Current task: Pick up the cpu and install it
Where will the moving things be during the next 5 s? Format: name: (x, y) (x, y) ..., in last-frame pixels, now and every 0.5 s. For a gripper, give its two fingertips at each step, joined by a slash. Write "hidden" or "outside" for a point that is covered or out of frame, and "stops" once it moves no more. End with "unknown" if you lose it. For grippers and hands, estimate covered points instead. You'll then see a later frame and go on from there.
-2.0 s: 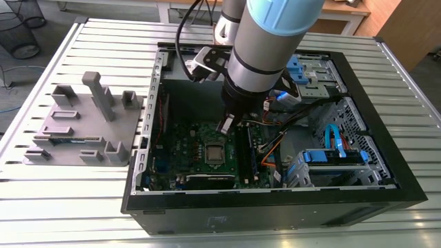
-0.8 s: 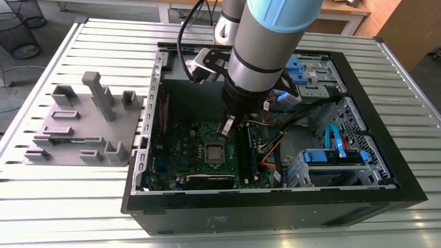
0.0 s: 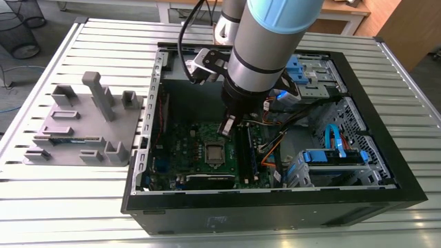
gripper: (229, 133)/(229, 133) (229, 133)/(229, 133) (229, 133)/(229, 133) (229, 133)/(229, 133) (229, 133)/(228, 133) (227, 134)/(227, 135) (224, 137)/(224, 138) (224, 143)/(223, 144) stops

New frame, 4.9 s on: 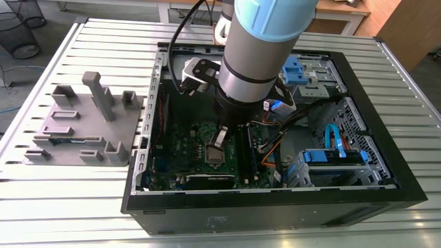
gripper: (224, 144)/(224, 144) (224, 144)/(224, 144) (224, 142)/(224, 143) (224, 140)/(224, 140) (224, 137)/(224, 137) (225, 135)/(225, 135) (224, 130)/(224, 130) (224, 126)/(224, 126) (224, 122)/(224, 123) (224, 119)/(224, 119) (226, 116)/(226, 116)

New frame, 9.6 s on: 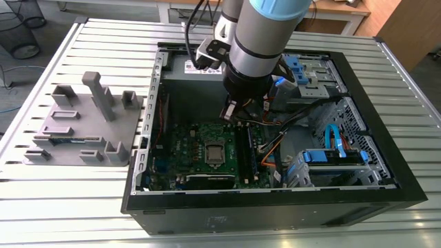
gripper: (231, 120)/(230, 120) (231, 123)/(231, 124) (231, 127)/(231, 127) (231, 131)/(231, 131) (231, 136)/(231, 137) (231, 141)/(231, 141) (231, 142)/(231, 143) stops

